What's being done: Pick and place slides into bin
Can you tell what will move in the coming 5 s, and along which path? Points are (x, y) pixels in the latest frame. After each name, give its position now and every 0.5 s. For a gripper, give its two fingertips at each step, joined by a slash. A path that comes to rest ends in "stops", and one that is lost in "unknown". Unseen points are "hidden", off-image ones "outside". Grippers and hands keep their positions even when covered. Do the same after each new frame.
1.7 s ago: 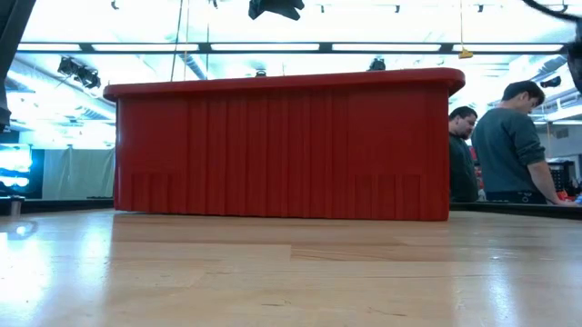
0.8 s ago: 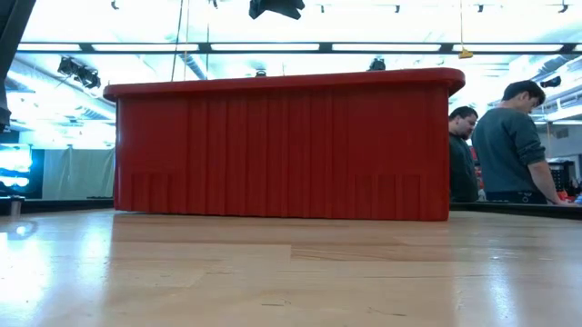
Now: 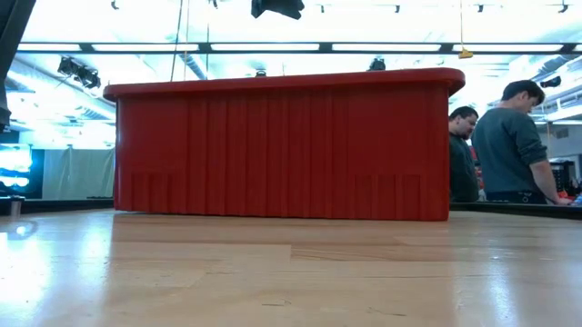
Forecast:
pink slide sandal: hidden hidden hidden hidden hidden hidden hidden (439, 25) (374, 18) hidden hidden
robot's left gripper: (299, 17)/(302, 8) (299, 17)/(302, 9) (300, 16)/(302, 9) (299, 16)/(302, 9) (299, 16)/(302, 9) (300, 16)/(302, 9) (300, 16)/(302, 9) (295, 14)/(298, 9) (275, 23)/(279, 20) (257, 41)/(261, 38) (254, 44)/(258, 41)
robot's right gripper: outside outside outside outside outside outside outside outside (372, 66)/(373, 66) (359, 158)/(361, 158) (322, 154)/(335, 155)

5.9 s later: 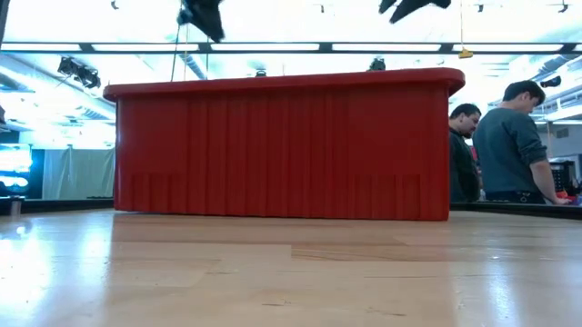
robot's left gripper: (222, 43)/(226, 40) outside outside (87, 35)/(86, 24) (111, 60)/(111, 50) (122, 75)/(123, 66) stops
robot's right gripper: (376, 18)/(387, 27) outside outside outside/(463, 14) (478, 8)/(476, 22) (478, 20)/(475, 32) outside outside (470, 8)/(448, 30) (475, 29)/(455, 46) (461, 69)/(449, 80)

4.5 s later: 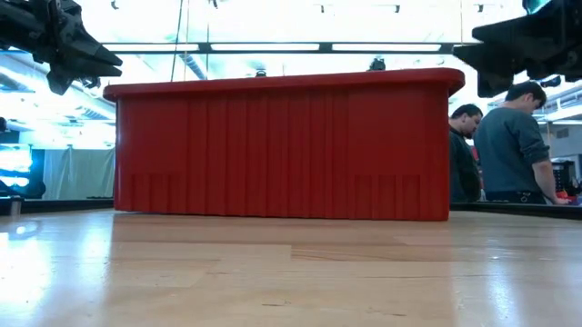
robot's right gripper: (475, 29)/(455, 46) (461, 69)/(449, 80) (456, 74)/(447, 85) stops

